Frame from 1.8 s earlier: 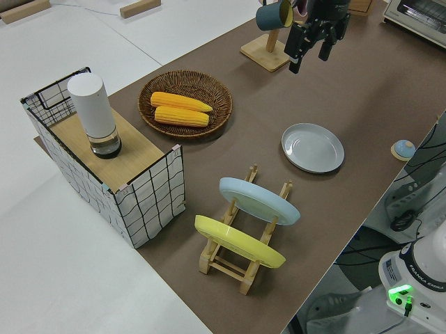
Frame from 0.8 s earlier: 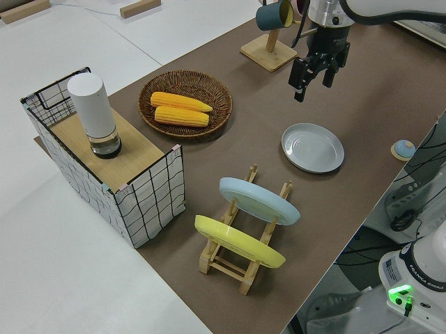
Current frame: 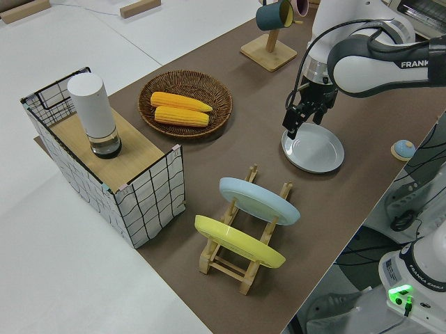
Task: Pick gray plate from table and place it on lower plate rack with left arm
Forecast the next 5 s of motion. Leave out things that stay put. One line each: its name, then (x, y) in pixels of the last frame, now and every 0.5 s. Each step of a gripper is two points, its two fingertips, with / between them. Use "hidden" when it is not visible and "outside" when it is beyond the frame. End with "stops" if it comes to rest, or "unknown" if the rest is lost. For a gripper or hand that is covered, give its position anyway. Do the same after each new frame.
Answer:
gray plate: (313, 148) (313, 148) (313, 148) (313, 148) (314, 147) (314, 146) (315, 141) (316, 129) (322, 111) (331, 91) (323, 97)
robot's left gripper: (314, 123)/(291, 137) (309, 136)/(287, 149) (300, 147)/(278, 160) (297, 149)/(277, 162) (290, 155)/(285, 159) (290, 155)/(289, 155) (291, 151)/(290, 151) (292, 135)/(291, 136) (300, 116)/(299, 117) (311, 89)/(310, 89) (313, 87)/(312, 87)

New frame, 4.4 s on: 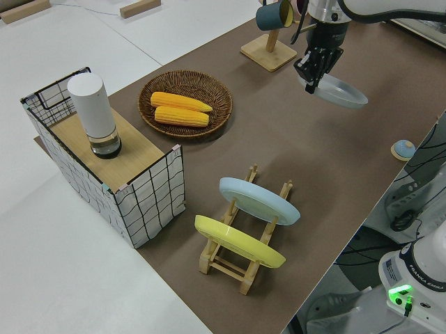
gray plate: (332, 90) (324, 96) (316, 102) (304, 111) (295, 118) (286, 125) (274, 133) (271, 138) (273, 145) (275, 152) (275, 158)
robot's left gripper: (310, 93)/(309, 94) (313, 85)/(312, 86) (303, 98)/(303, 98) (294, 110)/(294, 110) (295, 113)/(295, 113) (289, 119)/(289, 119) (280, 125)/(280, 125) (276, 130)/(276, 130) (283, 134)/(283, 134) (283, 144)/(283, 143) (284, 150)/(285, 149)

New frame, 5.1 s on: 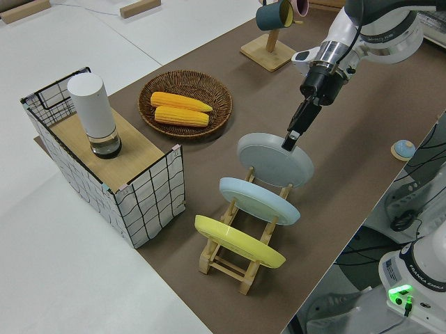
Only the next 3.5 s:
gray plate: (275, 160) (275, 163) (275, 166) (275, 170) stops
robot's left gripper: (285, 151)/(285, 150) (287, 154)/(287, 154) (283, 156)/(284, 156) (282, 156)/(286, 154) (286, 149)/(288, 143) (300, 101)/(293, 101) (314, 64)/(305, 74) (329, 45)/(313, 59)

